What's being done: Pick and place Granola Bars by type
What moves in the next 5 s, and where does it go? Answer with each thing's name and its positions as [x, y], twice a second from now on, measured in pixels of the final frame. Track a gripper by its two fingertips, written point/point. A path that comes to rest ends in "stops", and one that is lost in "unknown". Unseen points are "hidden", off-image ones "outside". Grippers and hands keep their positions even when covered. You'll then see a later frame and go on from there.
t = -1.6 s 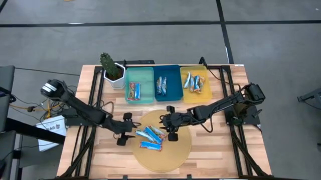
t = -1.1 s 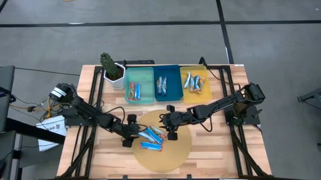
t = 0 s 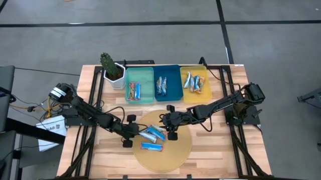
white and blue granola bar: [147, 136] [148, 128] [148, 119] [149, 115] [151, 112] [151, 113] [151, 113] [154, 107] [164, 90] [174, 80] [179, 78]
robot's left gripper: [140, 134]/[139, 134] [141, 132]/[141, 132] [142, 119]/[142, 119] [144, 116]/[144, 116] [145, 114]/[145, 114] [145, 114]/[145, 114] [145, 113]/[145, 115] [145, 110]/[145, 118] [143, 108]/[145, 116] stops
robot's right gripper: [160, 127]/[160, 123] [161, 127]/[161, 122] [159, 122]/[159, 117] [153, 119]/[153, 110] [151, 118]/[151, 108] [151, 114]/[151, 110] [151, 114]/[151, 111] [152, 108]/[152, 106] [160, 87]/[162, 85] [174, 74]/[176, 73] [176, 73]/[178, 71]

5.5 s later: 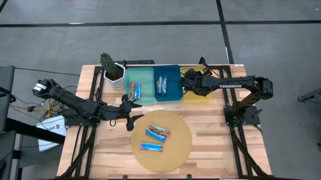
robot's right gripper: [193, 73]/[195, 72] [198, 71]/[200, 70] [197, 76]/[199, 75] [198, 81]/[200, 80] [200, 79]/[202, 78] [198, 81]/[200, 81] [199, 80]/[201, 80] [198, 80]/[203, 79] [192, 79]/[197, 76] [185, 90]/[187, 83] [187, 106]/[187, 98]

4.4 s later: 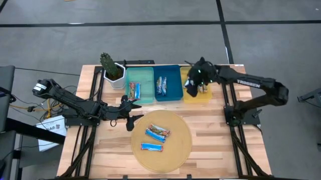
robot's left gripper: [142, 107]/[144, 115] [142, 107]/[144, 115] [142, 107]/[144, 114] [142, 106]/[145, 113] [142, 106]/[145, 113] [142, 105]/[144, 112] [142, 105]/[144, 112] [142, 106]/[145, 113] [143, 112]/[144, 120] [142, 115]/[141, 123] [147, 117]/[146, 125]
robot's right gripper: [185, 86]/[188, 80] [186, 103]/[186, 95] [193, 114]/[191, 106] [200, 121]/[197, 112] [204, 124]/[200, 116] [203, 124]/[199, 116] [199, 119]/[197, 111] stops

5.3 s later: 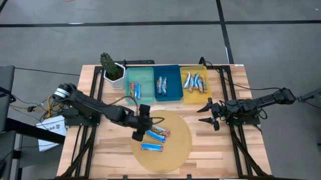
red and brown granola bar: [159, 130] [159, 130] [159, 130] [159, 130] [159, 131] [163, 128] [168, 123] [173, 119] [170, 108] [162, 92] [153, 77]
robot's left gripper: [152, 119]/[150, 127] [155, 119]/[153, 127] [159, 124]/[157, 131] [159, 126]/[156, 133] [157, 130]/[156, 132] [157, 131]/[157, 131] [166, 130]/[166, 130] [173, 122]/[173, 122] [168, 114]/[168, 114] [163, 94]/[163, 94] [150, 77]/[150, 77]

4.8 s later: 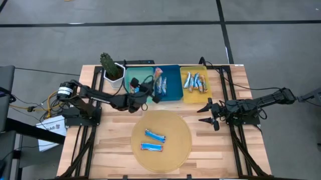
red and brown granola bar: [155, 78] [150, 76] [146, 76] [145, 84] [144, 85] hidden hidden hidden hidden [145, 92] [145, 92]
robot's left gripper: [155, 81]/[155, 81] [148, 75]/[148, 75] [144, 78]/[144, 78] [143, 88]/[143, 88] [142, 90]/[142, 90] [142, 91]/[143, 91] [141, 91]/[145, 92] [152, 89]/[155, 91] [166, 96]/[166, 100] [167, 113]/[166, 118] [157, 130]/[155, 135]

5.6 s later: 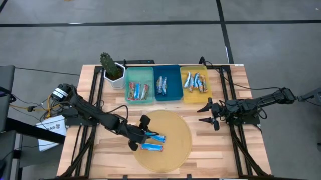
blue granola bar with red ends: [151, 147] [151, 147] [151, 147] [151, 147] [151, 147] [152, 146] [152, 146] [159, 151] [176, 152] [179, 143] [182, 134]
robot's left gripper: [153, 133]/[151, 137] [154, 137]/[152, 141] [155, 146]/[153, 150] [155, 144]/[153, 150] [154, 144]/[151, 152] [154, 143]/[152, 150] [153, 146]/[152, 147] [160, 151]/[160, 152] [179, 151]/[179, 153] [182, 147]/[182, 148] [186, 117]/[187, 118]

